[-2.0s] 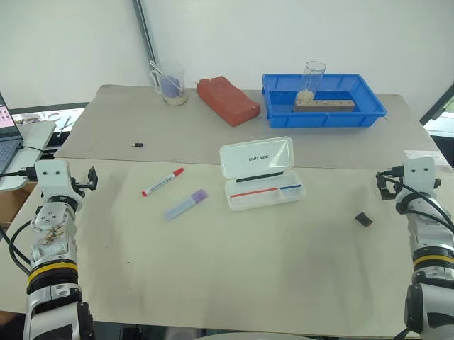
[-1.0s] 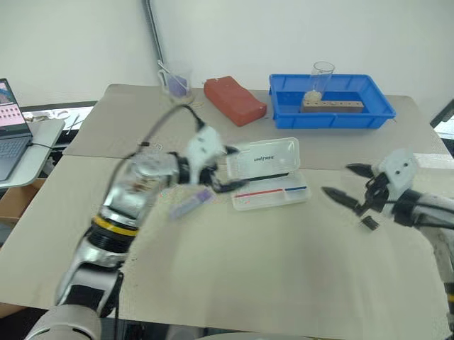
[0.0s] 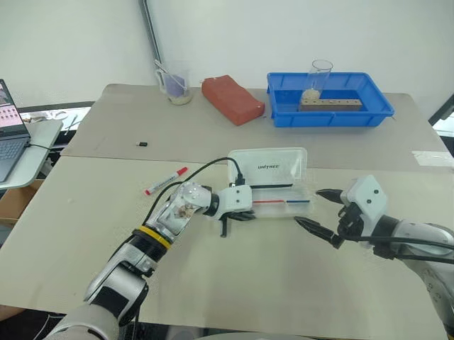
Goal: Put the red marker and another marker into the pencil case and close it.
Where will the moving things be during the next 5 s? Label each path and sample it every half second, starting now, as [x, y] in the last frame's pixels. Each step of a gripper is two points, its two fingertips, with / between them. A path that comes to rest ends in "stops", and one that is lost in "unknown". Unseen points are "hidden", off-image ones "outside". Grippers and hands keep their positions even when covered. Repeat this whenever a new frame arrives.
translucent white pencil case: [270, 183] [266, 199] [265, 203] stops
red-capped white marker: [168, 181] [168, 181] [168, 181] [165, 181] [168, 181] [207, 154] [272, 208] [268, 208] stops
purple highlighter marker: hidden [190, 203] hidden [189, 203] [189, 203] [196, 201] hidden hidden [192, 203] [199, 202] [237, 211]
left gripper: [256, 217]/[254, 212] [252, 247]/[252, 227] [249, 259]/[248, 224] [188, 171]/[169, 154] [170, 186]/[165, 181] [204, 161]/[199, 155] [259, 210]/[255, 200] [229, 202]/[220, 184] [198, 205]/[184, 183] [202, 208]/[197, 197] [237, 219]/[235, 204]
right gripper: [294, 217]/[315, 192] [290, 233]/[307, 204] [292, 226]/[305, 195] [249, 200]/[262, 167] [229, 193]/[243, 159] [262, 212]/[275, 181] [284, 226]/[297, 195] [265, 220]/[277, 188] [243, 217]/[253, 183] [247, 222]/[257, 188] [275, 233]/[286, 202]

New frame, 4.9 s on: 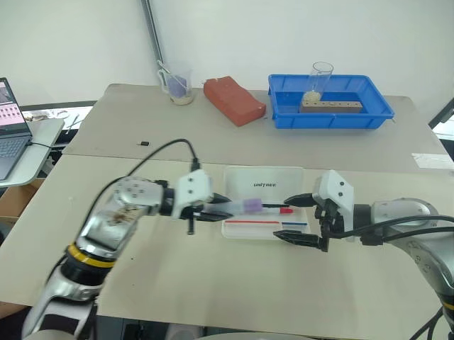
translucent white pencil case: [265, 203] [265, 203] [266, 203] [267, 203] [267, 203] [267, 203] [267, 203] [267, 203] [267, 203] [266, 207] [266, 221]
purple highlighter marker: [233, 208] [253, 225] stops
small black eraser: hidden hidden hidden hidden [369, 222] [344, 224] [296, 230] stops
left gripper: [233, 215]/[231, 200] [251, 232]/[250, 217] [259, 233]/[259, 202] [270, 236]/[271, 195] [275, 239]/[277, 196] [274, 242]/[276, 198] [258, 242]/[261, 202] [241, 194]/[240, 171] [225, 151]/[223, 148] [236, 171]/[233, 168] [248, 203]/[246, 198]
right gripper: [272, 233]/[283, 202] [284, 234]/[298, 205] [313, 223]/[332, 199] [340, 221]/[360, 202] [360, 224]/[372, 216] [338, 226]/[343, 219] [289, 230]/[292, 220] [280, 214]/[290, 195] [275, 192]/[292, 166] [277, 192]/[296, 165] [300, 218]/[315, 189]

